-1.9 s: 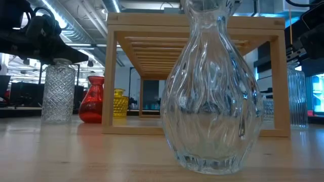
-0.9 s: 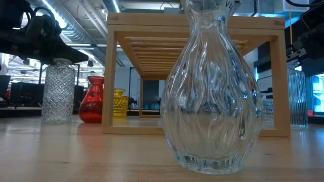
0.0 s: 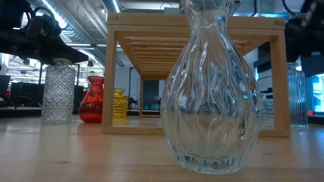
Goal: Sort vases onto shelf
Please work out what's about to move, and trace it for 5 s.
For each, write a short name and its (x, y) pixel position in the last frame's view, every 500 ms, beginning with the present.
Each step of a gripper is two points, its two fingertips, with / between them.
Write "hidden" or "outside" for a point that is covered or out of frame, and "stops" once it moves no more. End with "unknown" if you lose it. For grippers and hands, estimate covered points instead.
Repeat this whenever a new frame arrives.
robot's left gripper: (88, 58)/(88, 58) (88, 58)/(88, 58) (88, 58)/(88, 58) (89, 30)/(89, 30) outside outside outside outside outside stops
robot's right gripper: (260, 41)/(260, 41) (261, 29)/(261, 29) outside outside outside (241, 34)/(244, 36) (252, 69)/(263, 74) (253, 83)/(264, 87) (251, 99)/(263, 100) (257, 95)/(270, 96) (267, 92)/(277, 92)

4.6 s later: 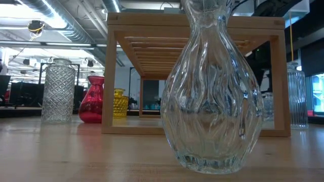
short clear glass vase: (266, 107) (266, 106) (266, 106) (263, 87) hidden hidden hidden hidden hidden hidden hidden
robot's right gripper: (261, 93)/(274, 94) (267, 92)/(277, 92) (271, 98)/(276, 98) (269, 81)/(272, 81) (232, 32)/(235, 33) (202, 39)/(203, 40) (189, 42)/(191, 43) (178, 46)/(182, 49) (177, 46)/(181, 49) (175, 41)/(181, 46) (175, 41)/(180, 46)

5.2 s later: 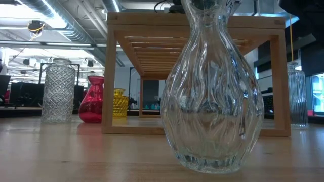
robot's right gripper: (175, 41)/(181, 46) (194, 33)/(200, 37) (226, 53)/(232, 54) (235, 84)/(243, 84) (235, 88)/(242, 88) (236, 95)/(243, 96) (245, 92)/(249, 92) (236, 40)/(238, 42) outside/(202, 4) (186, 20)/(188, 23) (181, 27)/(183, 31)

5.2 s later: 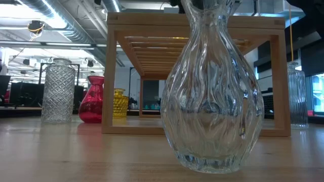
tall ribbed clear vase: (295, 97) (295, 97) (295, 97) (295, 97) (295, 97) (295, 97) (295, 97) (295, 97) (295, 97) (295, 97) (269, 105)
robot's right gripper: (179, 27)/(181, 31) (176, 22)/(180, 30) (189, 11)/(193, 18) (201, 44)/(202, 44) (193, 44)/(193, 44) (197, 38)/(197, 38) (196, 35)/(196, 35) (243, 33)/(244, 35) (283, 40)/(290, 52) (292, 68)/(295, 72) (287, 59)/(287, 59)

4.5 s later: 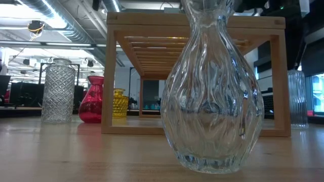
tall ribbed clear vase: (295, 97) (269, 105) (254, 113) (252, 114) (253, 114) (247, 109) (252, 87) (259, 63) hidden hidden hidden
wooden slatted shelf: (196, 74) (196, 74) (196, 74) (196, 74) (196, 74) (181, 75) (178, 75) (178, 75) (188, 74) (195, 73) (195, 73)
robot's left gripper: outside outside (129, 1)/(129, 1) (129, 1)/(129, 1) (129, 1)/(129, 1) (128, 2)/(128, 2) (121, 17)/(121, 17) (103, 50)/(103, 50) (121, 57)/(121, 57) (120, 54)/(120, 54) (115, 50)/(115, 50)
robot's right gripper: (292, 68)/(295, 72) (287, 59)/(287, 59) (258, 69)/(261, 75) (269, 82)/(272, 97) (246, 101)/(250, 103) (232, 126)/(236, 126) (253, 124)/(256, 124) (252, 71)/(260, 77) (247, 34)/(254, 42) (226, 13)/(229, 23) (202, 32)/(203, 40)

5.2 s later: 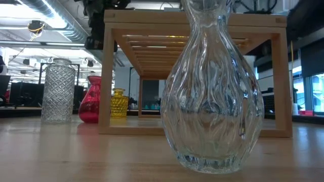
robot's left gripper: (115, 50)/(115, 50) (113, 48)/(113, 48) (112, 45)/(112, 45) (112, 45)/(112, 45) (112, 44)/(112, 44) (112, 44)/(112, 44) (112, 44)/(112, 44) (113, 45)/(113, 45) (98, 56)/(98, 56) (88, 78)/(93, 77) (92, 78)/(99, 77)
robot's right gripper: (191, 39)/(193, 46) (190, 46)/(191, 52) (189, 50)/(190, 56) (189, 50)/(190, 54) (188, 49)/(190, 55) (188, 38)/(191, 45) (182, 32)/(184, 39) (196, 6)/(198, 15) outside outside outside

